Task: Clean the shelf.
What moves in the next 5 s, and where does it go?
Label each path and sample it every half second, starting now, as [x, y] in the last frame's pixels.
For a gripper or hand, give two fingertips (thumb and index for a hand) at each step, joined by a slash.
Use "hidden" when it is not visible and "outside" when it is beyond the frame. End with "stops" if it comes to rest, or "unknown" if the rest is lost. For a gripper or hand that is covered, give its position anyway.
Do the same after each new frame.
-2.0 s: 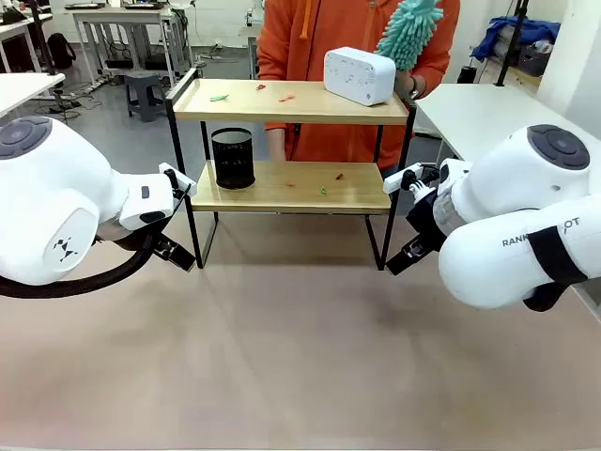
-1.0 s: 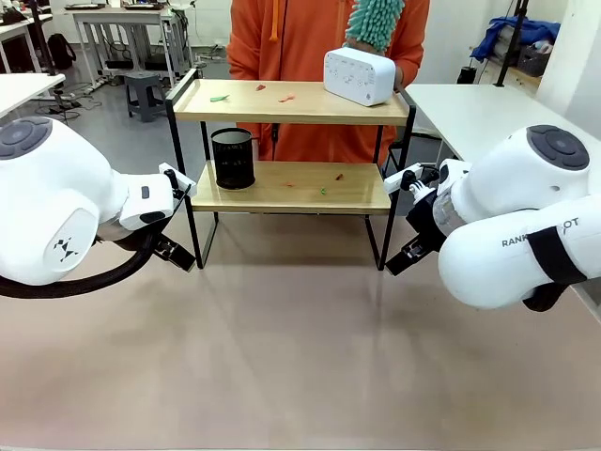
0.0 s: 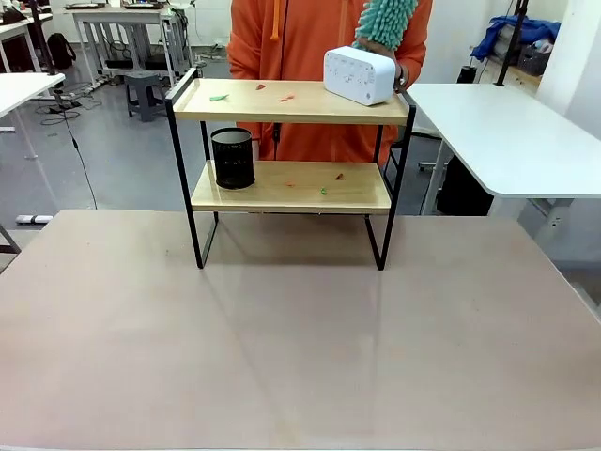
teal microfiber duster: [389, 9] [429, 62] [470, 114] [468, 117] [466, 121] [464, 124] [462, 128] [460, 125] [464, 121] [504, 121] [582, 162]
hand on the right: [378, 45]/[359, 39] [410, 69]/[392, 81] [441, 92]/[424, 122] [442, 94]/[424, 125] [443, 95]/[424, 128] [442, 97]/[424, 130] [441, 99]/[423, 131] [438, 99]/[421, 130] [431, 114]/[419, 141] [401, 177]/[408, 187] [366, 179]/[370, 192]
robot's right gripper: outside outside outside outside [514, 149]/[505, 98] [487, 152]/[476, 102] [482, 143]/[476, 114] [480, 141]/[475, 119] [477, 137]/[476, 130] [548, 136]/[547, 128] outside

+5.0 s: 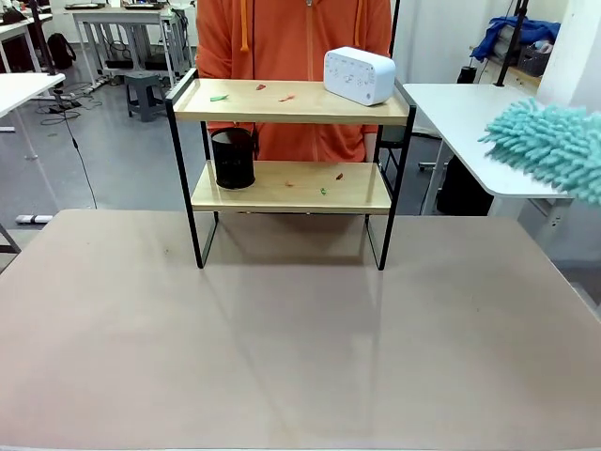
teal microfiber duster: [582, 162] [582, 165] [582, 165] [575, 175] [562, 191] [515, 220] [453, 251] [438, 226] [409, 187] [382, 183] [359, 185]
black mesh pen holder: [233, 158] [233, 158] [233, 158] [257, 117] [297, 49] [318, 10] [314, 13] [317, 16] [328, 15] [349, 13] [353, 10]
hand on the left: outside outside [256, 137]/[225, 133] [281, 110]/[238, 110] [312, 49]/[289, 43] [327, 14]/[317, 4] [322, 17]/[312, 5] [323, 18]/[311, 2] [334, 17]/[325, 3] [354, 15]/[350, 3] [358, 15]/[356, 7]
hand on the right: [366, 179]/[370, 192] [365, 182]/[369, 195] [369, 179]/[373, 192] [379, 184]/[382, 199] [382, 191]/[384, 205] [382, 196]/[385, 210] [381, 199]/[384, 213] [381, 201]/[384, 214] outside [404, 198]/[408, 212] outside
robot's right gripper: outside outside outside outside outside outside [516, 291]/[513, 293] [503, 258]/[498, 259] [442, 224]/[438, 224] [404, 223]/[398, 222] [384, 227]/[378, 226]

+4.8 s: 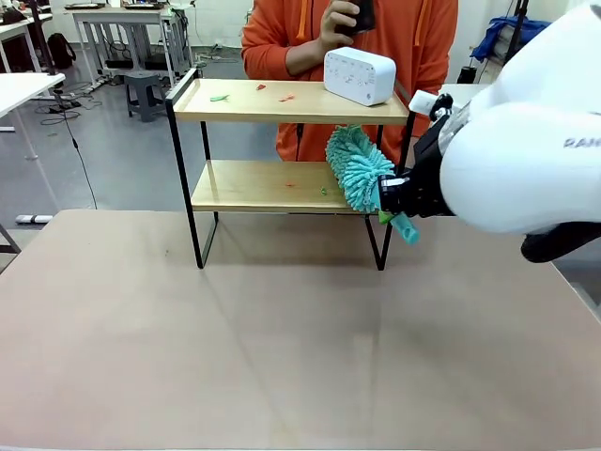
teal microfiber duster: [368, 179] [344, 194] [320, 208] [312, 242] [344, 272] [409, 250] [513, 232] [594, 214] [590, 203] stops
black mesh pen holder: [354, 8] [352, 11] [350, 14] [349, 16] [349, 16] [349, 16] [347, 15] [334, 33] [283, 108] [245, 145] [234, 153]
orange paper scrap: [290, 184] [275, 189] [260, 194] [251, 197] [218, 281] stops
small green paper scrap: [323, 192] hidden hidden hidden [255, 289] stops
red paper scrap: hidden hidden hidden hidden [186, 276] [193, 288] stops
hand on the left: [359, 14]/[358, 8] [357, 16]/[353, 6] [356, 18]/[348, 5] [355, 19]/[345, 4] [355, 19]/[345, 4] [354, 19]/[344, 4] [353, 18]/[343, 3] [344, 35]/[327, 24] [302, 103]/[261, 108] [268, 139]/[221, 148] [318, 66]/[289, 48]
robot's right gripper: [387, 222]/[380, 220] [383, 236]/[376, 234] [356, 243]/[349, 242] [330, 283]/[325, 283] [422, 301]/[421, 300] [510, 278]/[513, 276] outside outside outside stops

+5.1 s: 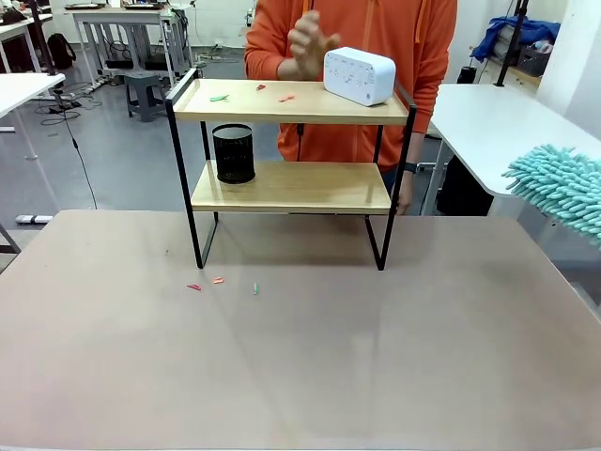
teal microfiber duster: [590, 203] [590, 203] [588, 184] [549, 73] [488, 95] [422, 93] [365, 82] [338, 84] [291, 96] [317, 115] [360, 140]
white rounded box: [360, 76] [358, 29] [322, 8] [303, 5] [301, 6] [318, 7] [351, 5] [356, 5] [347, 5] [338, 4] [337, 5]
large green paper scrap: [219, 98] [219, 98] [219, 98] [219, 98] [219, 98] [219, 98] [219, 98] [219, 98] [200, 101] [217, 202] [235, 269]
red paper scrap: [260, 87] [260, 87] [260, 87] [260, 87] [260, 87] [260, 87] [260, 87] [260, 87] [205, 96] hidden [213, 278]
orange paper scrap: [286, 98] [286, 98] [286, 98] [286, 98] [286, 98] [286, 98] [286, 98] [286, 98] hidden [216, 289] [216, 292]
hand on the left: [338, 39]/[316, 13] [347, 23]/[330, 24] [302, 23]/[328, 16] [291, 17]/[316, 5] [289, 17]/[314, 6] [305, 18]/[330, 8] [338, 8]/[365, 3] [343, 9]/[370, 4] [333, 9]/[360, 3] [325, 8]/[352, 1] [323, 9]/[351, 3]
hand on the right: [394, 201]/[397, 214] [394, 201]/[397, 214] [384, 196]/[386, 210] [381, 198]/[383, 211] [381, 200]/[384, 213] [386, 202]/[389, 214] [397, 205]/[402, 216] [398, 207]/[403, 218] [395, 208]/[399, 219] stops
robot's right gripper: outside outside outside [525, 105]/[521, 101] [490, 138]/[486, 135] [471, 154]/[465, 153] [396, 122]/[389, 121] [378, 116]/[371, 116] [325, 128]/[318, 128] [386, 135]/[383, 136] [477, 170]/[480, 170]

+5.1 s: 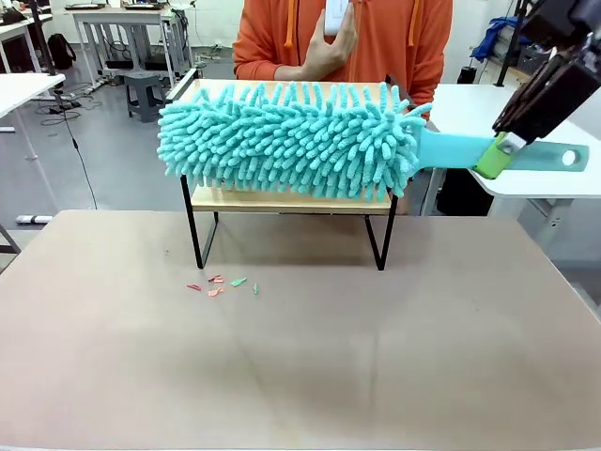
teal microfiber duster: [368, 145] [430, 83] [587, 127] [582, 152] [578, 177] [569, 185] [556, 167] [543, 150] [520, 228] [476, 254] [451, 238]
white rounded box: [336, 5] [336, 4] [338, 2] [344, 31] [350, 60] [353, 77] hidden hidden [353, 77] stops
hand on the left: [323, 9]/[350, 4] outside [326, 4]/[353, 0] [337, 16]/[344, 0] [348, 29]/[335, 1] [354, 37]/[330, 1] outside outside [269, 185]/[263, 198] stops
robot's left gripper: outside outside outside outside outside outside outside outside/[46, 60] [64, 80]/[110, 108] [137, 153]/[170, 167] [194, 208]/[225, 214]
robot's right gripper: [476, 172]/[479, 171] [515, 138]/[518, 133] outside [582, 264]/[577, 259] outside outside outside outside outside outside [580, 266]/[589, 266]

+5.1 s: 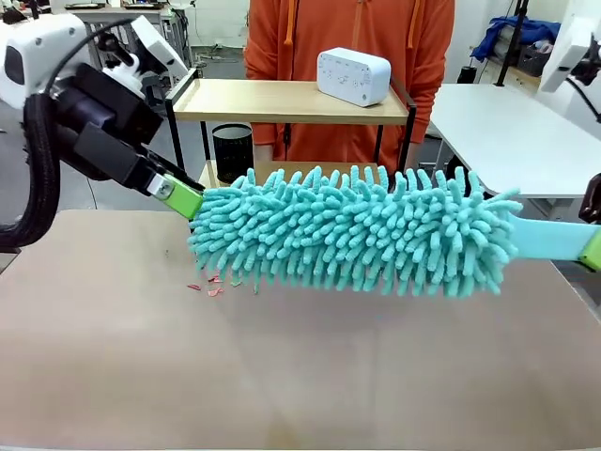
teal microfiber duster: [447, 235] [447, 232] [447, 229] [445, 232] [439, 239] [439, 243] [439, 247] [429, 260] [371, 233] [277, 80] hidden
hand on the right: outside outside outside outside outside outside outside [390, 204]/[394, 216] [388, 203]/[391, 216] [382, 200]/[386, 213] [377, 195]/[381, 210]
robot's left gripper: [200, 214]/[231, 218] [229, 225]/[257, 227] [230, 226]/[257, 227] [244, 228]/[270, 232] [276, 242]/[281, 243] [277, 249]/[280, 249] [276, 251]/[282, 252] [272, 261]/[277, 261] [232, 259]/[238, 259] [125, 134]/[137, 138] outside
robot's right gripper: [577, 264]/[586, 263] [579, 260]/[588, 258] [576, 263]/[584, 261] [573, 266]/[581, 265] [570, 269]/[579, 268] [571, 271]/[579, 270] [557, 265]/outside [536, 227]/[580, 192] [498, 243]/[500, 189] stops

